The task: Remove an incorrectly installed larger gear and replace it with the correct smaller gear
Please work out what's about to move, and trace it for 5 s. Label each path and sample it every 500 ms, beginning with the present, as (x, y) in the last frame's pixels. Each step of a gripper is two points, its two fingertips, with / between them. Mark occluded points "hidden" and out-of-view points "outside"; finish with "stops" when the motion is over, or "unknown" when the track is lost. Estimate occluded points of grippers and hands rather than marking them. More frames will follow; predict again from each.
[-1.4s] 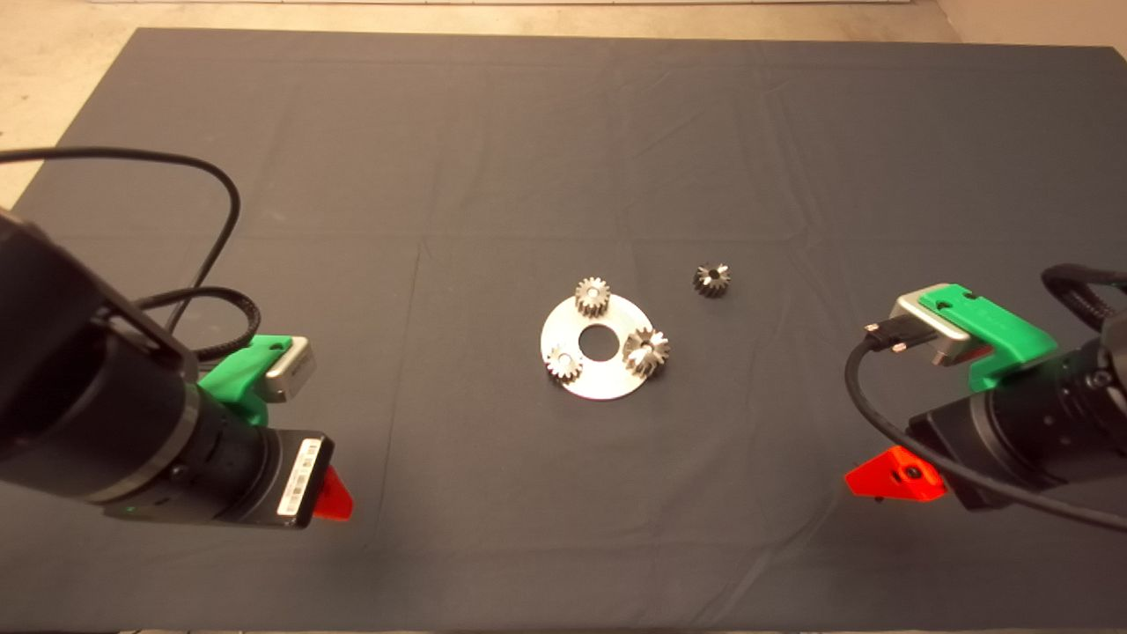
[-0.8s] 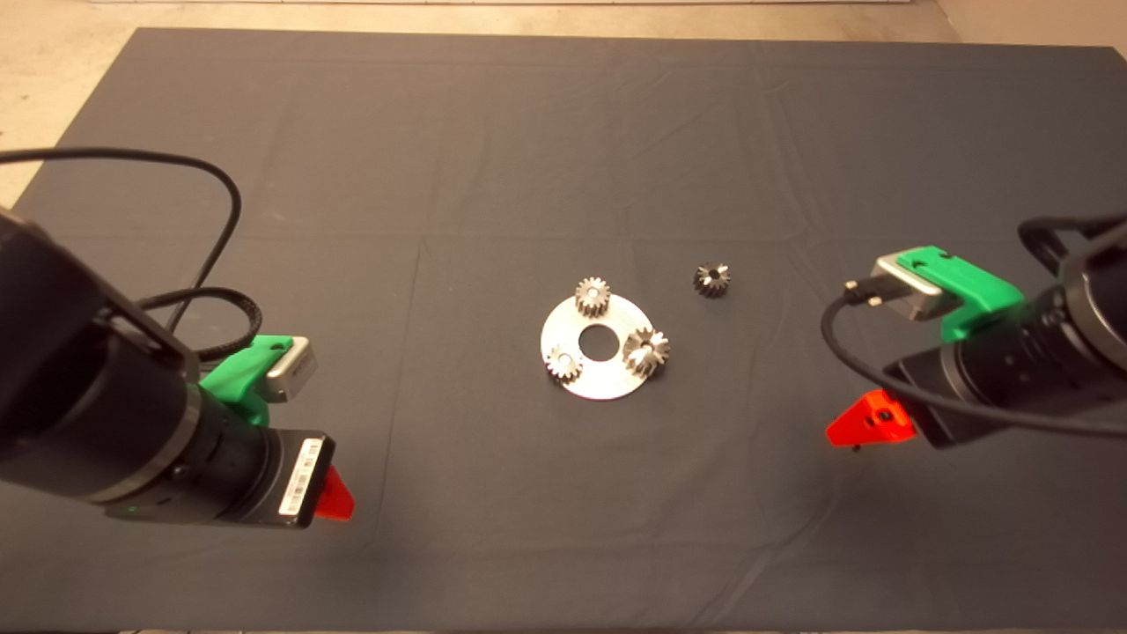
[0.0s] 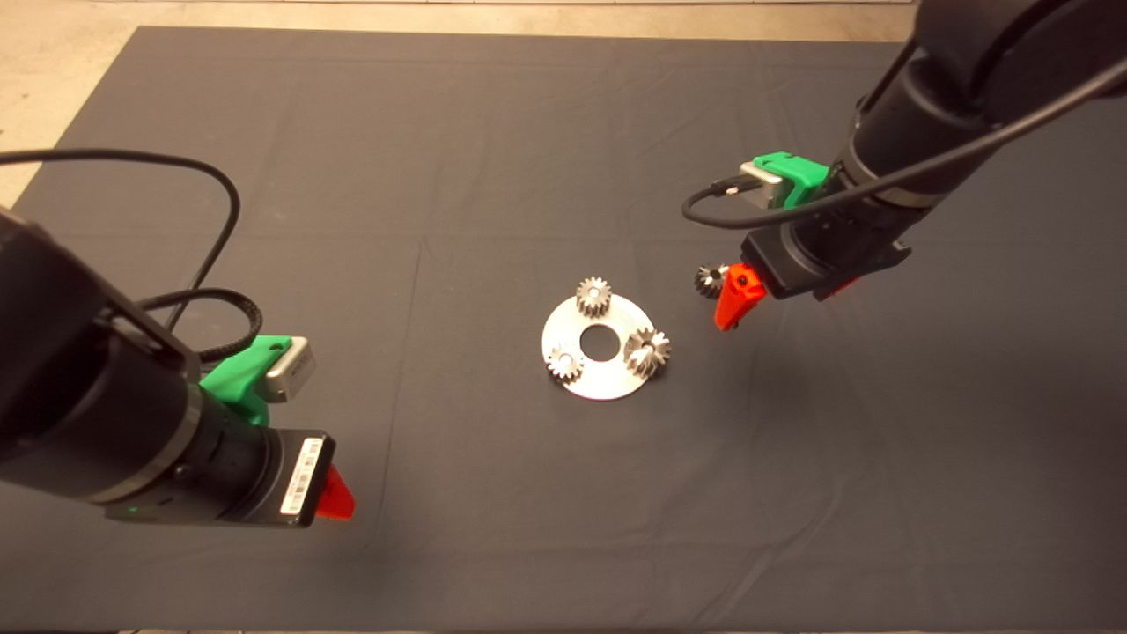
robot's right gripper: (733, 327)/(820, 302) (711, 378)/(789, 356) (700, 389)/(775, 366) (668, 387)/(740, 358) (641, 373)/(710, 338) (632, 356)/(699, 322) (622, 368)/(688, 335) (621, 372)/(685, 340) (622, 373)/(684, 341) (626, 368)/(681, 340) (628, 364)/(676, 340)

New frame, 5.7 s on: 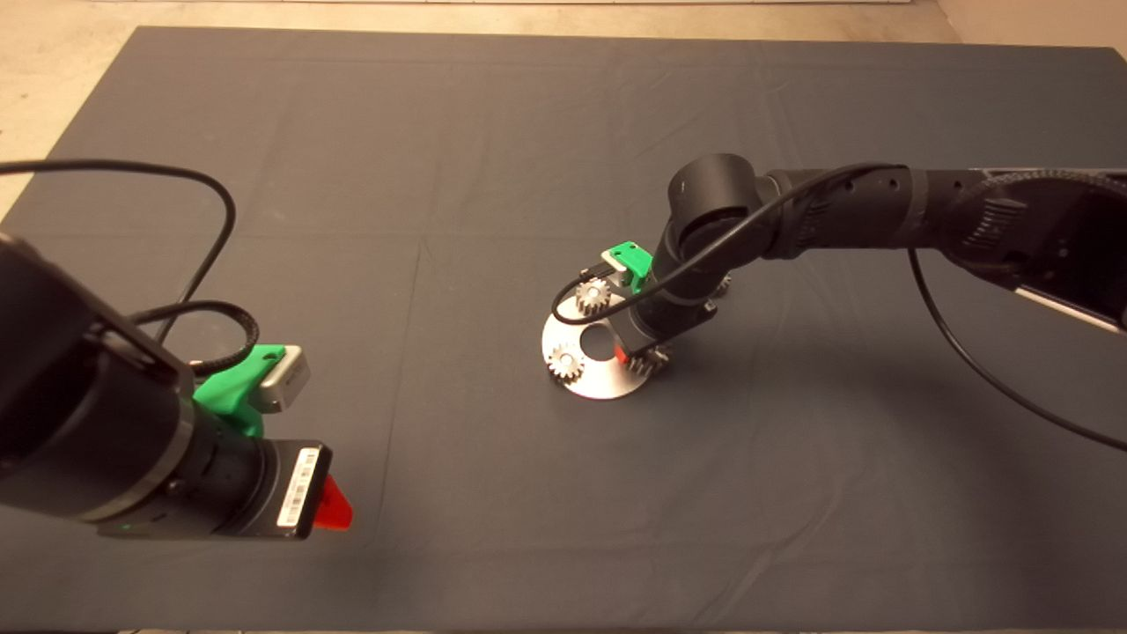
large steel gear: (646, 350) (646, 350) (647, 344) (649, 334) (663, 318) (724, 301) (789, 303) (799, 310) (798, 313) (788, 318) (776, 323)
robot's right gripper: (628, 357)/(662, 341) (629, 356)/(660, 342) (626, 357)/(656, 343) (628, 350)/(659, 337) (635, 321)/(666, 308) (707, 302)/(739, 294) (775, 309)/(810, 303) (780, 314)/(815, 308) (778, 316)/(816, 310) (774, 323)/(817, 315) (766, 346)/(807, 335)

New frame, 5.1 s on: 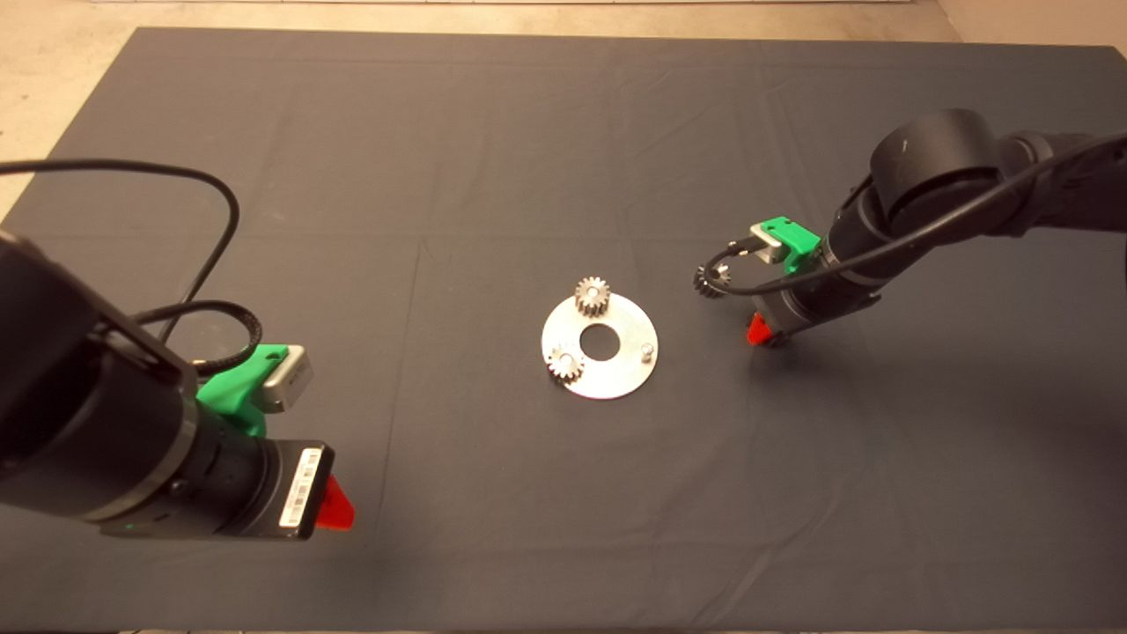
robot's right gripper: (759, 342)/(800, 328) (745, 306)/(786, 287) (731, 279)/(772, 260) (720, 277)/(764, 260) (711, 294)/(763, 274) (704, 297)/(761, 276) (704, 296)/(760, 275) (705, 296)/(761, 276) (698, 291)/(753, 270) (672, 288)/(726, 267) (671, 288)/(725, 267)

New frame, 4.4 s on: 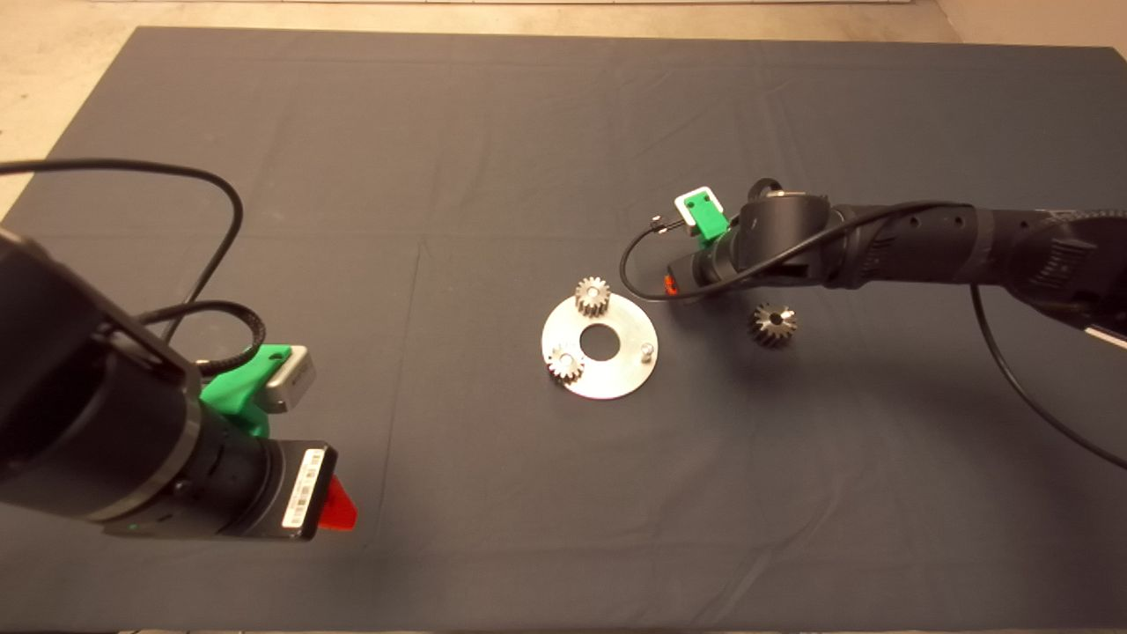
robot's left gripper: (256, 525)/(343, 523) (265, 525)/(351, 524) (270, 524)/(356, 525) (276, 521)/(361, 523) stops
robot's right gripper: (674, 288)/(728, 267) (670, 288)/(725, 267) (676, 287)/(725, 268) (690, 284)/(737, 267) (696, 283)/(736, 268) (698, 285)/(732, 274) (702, 289)/(733, 280) (704, 290)/(732, 281) (704, 290)/(731, 282) (709, 294)/(734, 286) (715, 281)/(738, 274)

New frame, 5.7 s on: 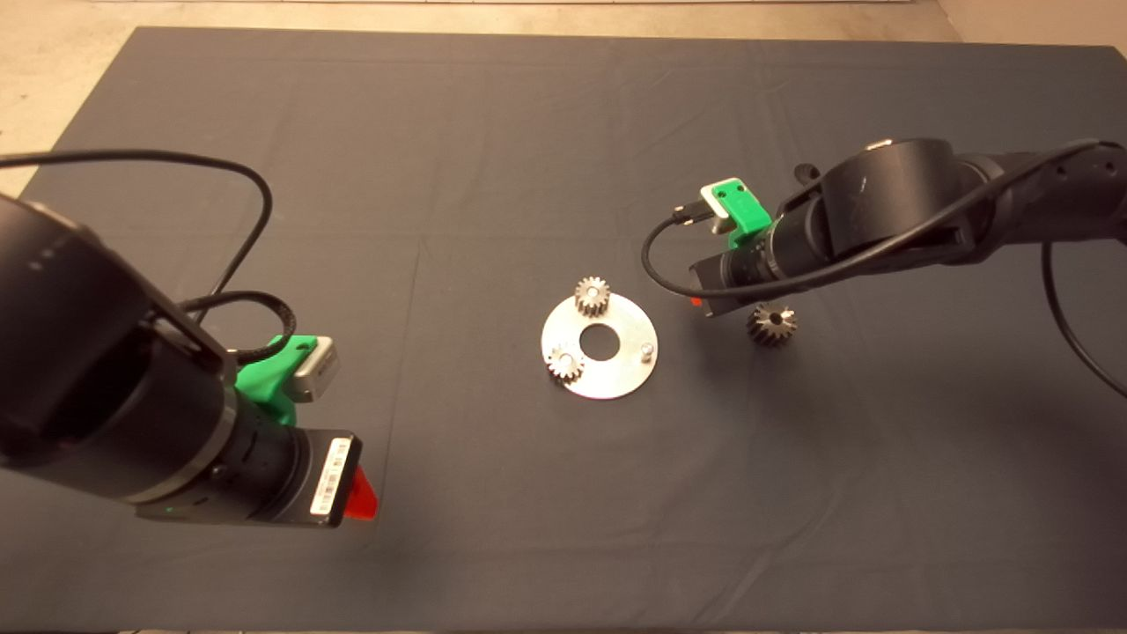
robot's left gripper: (279, 512)/(364, 511) (267, 509)/(351, 505) (261, 505)/(346, 498) (261, 498)/(345, 491) (262, 496)/(346, 488) (265, 489)/(348, 481) (272, 483)/(354, 470) (281, 479)/(363, 464) (286, 473)/(367, 459) stops
robot's right gripper: (702, 299)/(726, 291) (683, 328)/(708, 318) (650, 359)/(673, 347) (645, 356)/(668, 343) (631, 327)/(654, 315) (623, 348)/(645, 336) (658, 346)/(680, 335) (673, 348)/(694, 337) (670, 338)/(692, 326) (668, 327)/(690, 316) (666, 338)/(688, 328)

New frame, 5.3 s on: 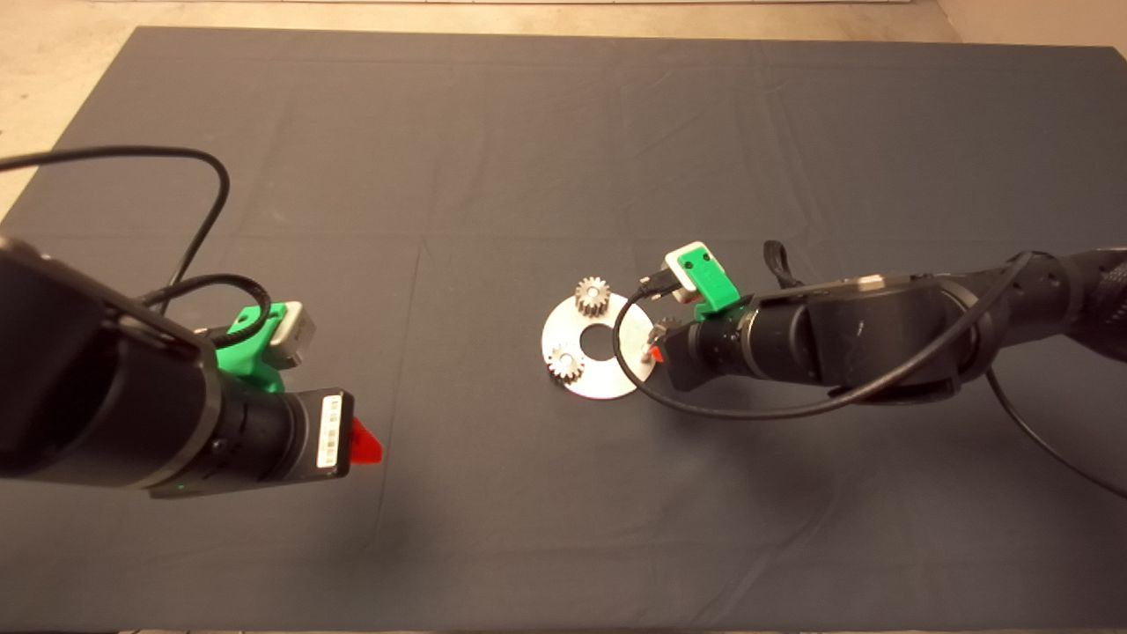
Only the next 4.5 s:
robot's left gripper: (290, 471)/(370, 457) (292, 473)/(371, 460) (295, 465)/(374, 451) (300, 459)/(377, 446) (301, 457)/(379, 443) (303, 460)/(380, 446) (305, 463)/(381, 449) (314, 471)/(389, 457) stops

